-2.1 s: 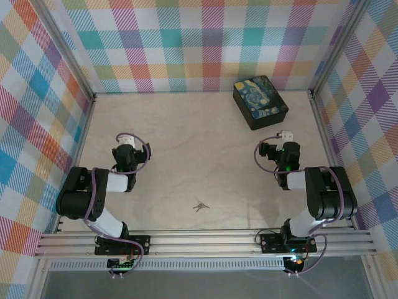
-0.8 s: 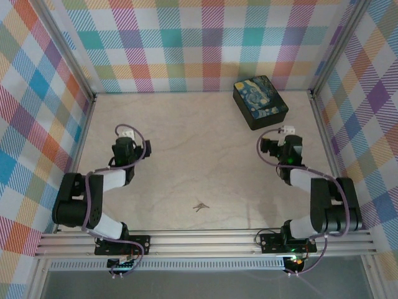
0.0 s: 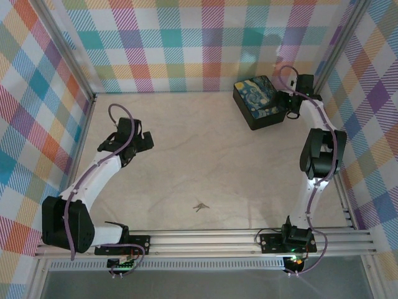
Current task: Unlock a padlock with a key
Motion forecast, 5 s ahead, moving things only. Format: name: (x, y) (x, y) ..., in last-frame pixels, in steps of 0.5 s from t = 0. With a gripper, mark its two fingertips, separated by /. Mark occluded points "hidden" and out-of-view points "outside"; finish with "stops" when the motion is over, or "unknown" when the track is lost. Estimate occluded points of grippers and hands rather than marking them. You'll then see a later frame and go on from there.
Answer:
Starry Night patterned box: (261, 103) (258, 103) (236, 108) (232, 110) (228, 113) (214, 123) (194, 138) stops
robot's left gripper: (123, 141)/(146, 136) (124, 144)/(147, 140) (123, 144)/(146, 139) (119, 143)/(142, 136) (117, 145)/(141, 138) (115, 142)/(139, 134) (152, 157)/(172, 150) (166, 147)/(180, 142) (158, 135)/(175, 131) (140, 167)/(159, 162) (143, 176)/(161, 170)
robot's right gripper: (278, 99)/(296, 104) (274, 105)/(285, 109) (242, 123)/(252, 124) (248, 108)/(259, 112) (240, 117)/(246, 119) (212, 137)/(217, 138) (205, 145)/(214, 148) (217, 147)/(227, 149) (219, 170)/(228, 171) (205, 195)/(212, 194) (198, 202)/(203, 200)

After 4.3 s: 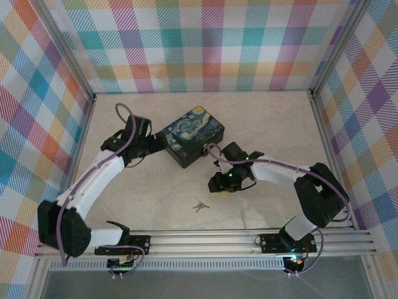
small metal keys on a ring: (201, 207) (201, 205) (202, 204) (202, 202) (202, 199) (200, 196) (198, 192) (195, 188) (188, 176) (186, 177) (184, 177)
robot's left gripper: (144, 144)/(163, 139) (141, 175)/(159, 169) (144, 175)/(162, 170) (170, 181)/(184, 176) (186, 189)/(195, 184) (190, 190)/(198, 184) (193, 188)/(199, 182) (191, 186)/(199, 176) (186, 179)/(190, 166) (179, 175)/(181, 163) (179, 173)/(181, 166)
robot's right gripper: (210, 189)/(218, 188) (200, 202)/(207, 200) (201, 201)/(203, 201) (205, 197)/(206, 197) (204, 194)/(205, 194) (201, 193)/(202, 192) (197, 186)/(198, 185) (195, 180)/(196, 180) (188, 169)/(189, 169) (180, 166)/(181, 166) (180, 167)/(181, 167)

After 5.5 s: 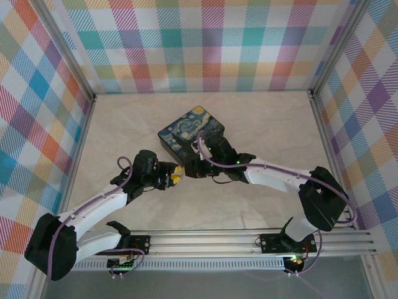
small metal keys on a ring: (182, 177) (180, 174) (177, 174) (177, 175) (176, 176) (178, 171) (178, 169) (177, 167) (176, 166) (183, 170) (192, 174)
robot's left gripper: (179, 171)/(180, 165) (178, 172)/(180, 164) (180, 169)/(180, 162) (178, 166)/(178, 166) (176, 167)/(176, 167) (178, 161)/(178, 161) (179, 158)/(179, 158) (178, 157)/(178, 157) (176, 156)/(176, 156) (172, 163)/(175, 155) (182, 154)/(188, 150)
robot's right gripper: (182, 168)/(183, 168) (181, 166)/(182, 166) (177, 166)/(178, 166) (178, 165)/(179, 165) (185, 164)/(187, 164) (178, 171)/(184, 169) (175, 166)/(180, 166) (175, 160)/(177, 162) (175, 160)/(175, 160) (184, 166)/(184, 166) (192, 171)/(192, 171)

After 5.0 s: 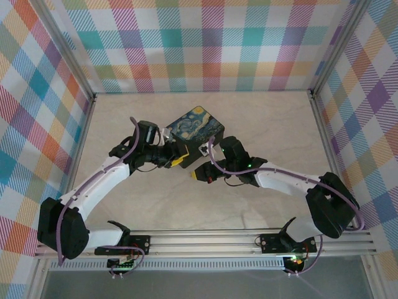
small metal keys on a ring: (192, 174) (194, 169) (190, 168) (187, 167) (184, 167) (185, 168) (183, 165) (180, 163) (179, 161) (186, 158) (188, 157)
robot's left gripper: (182, 154)/(188, 150) (184, 161)/(190, 157) (186, 161)/(191, 155) (185, 163)/(188, 159) (183, 162)/(183, 162) (181, 159)/(181, 159) (181, 147)/(181, 147) (181, 149)/(181, 149) (182, 149)/(182, 149) (190, 148)/(190, 148) (191, 147)/(191, 147)
robot's right gripper: (192, 171)/(192, 171) (197, 163)/(197, 163) (192, 166)/(192, 166) (188, 166)/(188, 166) (185, 167)/(186, 165) (193, 159)/(200, 157) (183, 159)/(190, 158) (180, 157)/(184, 154) (178, 158)/(181, 156) (192, 149)/(195, 149) (189, 149)/(192, 149)

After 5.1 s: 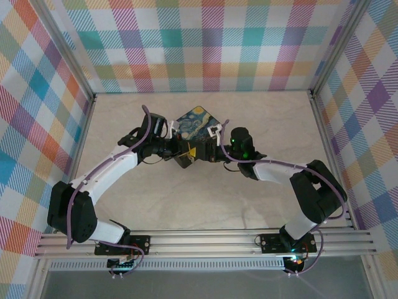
small metal keys on a ring: (188, 156) (192, 155) (193, 155) (192, 155) (193, 153) (193, 154) (190, 156) (192, 156) (208, 158) (229, 158) (237, 158)
robot's left gripper: (191, 147)/(191, 147) (194, 143)/(194, 143) (193, 142)/(193, 142) (194, 140)/(194, 140) (193, 140)/(193, 140) (192, 141)/(192, 141) (192, 142)/(192, 142) (188, 144)/(194, 141) (187, 147)/(197, 143) (199, 156)/(211, 152) (203, 154)/(214, 149)
robot's right gripper: (190, 148)/(192, 149) (193, 148)/(194, 149) (192, 147)/(193, 148) (190, 147)/(190, 148) (194, 149)/(195, 151) (193, 146)/(194, 147) (191, 148)/(191, 149) (193, 149)/(193, 149) (211, 152)/(211, 152) (233, 153)/(233, 153) (242, 155)/(242, 155)

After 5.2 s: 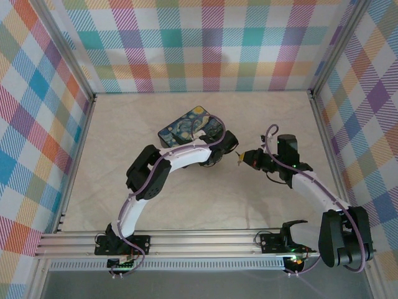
Starry Night patterned box: (192, 136) (191, 135) (193, 136) (198, 136) (199, 135) (198, 134) (197, 131) (197, 130) (197, 130) (198, 134) (198, 138)
small metal keys on a ring: (239, 158) (238, 158) (238, 163) (230, 171) (236, 166) (241, 162) (239, 164) (238, 163) (238, 163) (231, 170) (225, 176)
small metal padlock: hidden hidden hidden (212, 152) hidden hidden hidden hidden hidden hidden (203, 155)
robot's left gripper: (203, 154)/(213, 148) (205, 151)/(209, 149) (204, 153)/(208, 152) (207, 152)/(211, 151) (206, 147)/(215, 143) (205, 157)/(219, 153) (207, 148)/(217, 144) (205, 149)/(210, 147) (203, 150)/(209, 149) (201, 153)/(207, 152) (205, 154)/(211, 152)
robot's right gripper: (242, 154)/(242, 154) (241, 154)/(241, 154) (242, 159)/(242, 159) (233, 168)/(233, 168) (236, 157)/(236, 157) (245, 158)/(245, 158) (242, 160)/(242, 160) (241, 159)/(241, 159) (241, 159)/(241, 159) (237, 169)/(237, 169) (227, 169)/(227, 169)

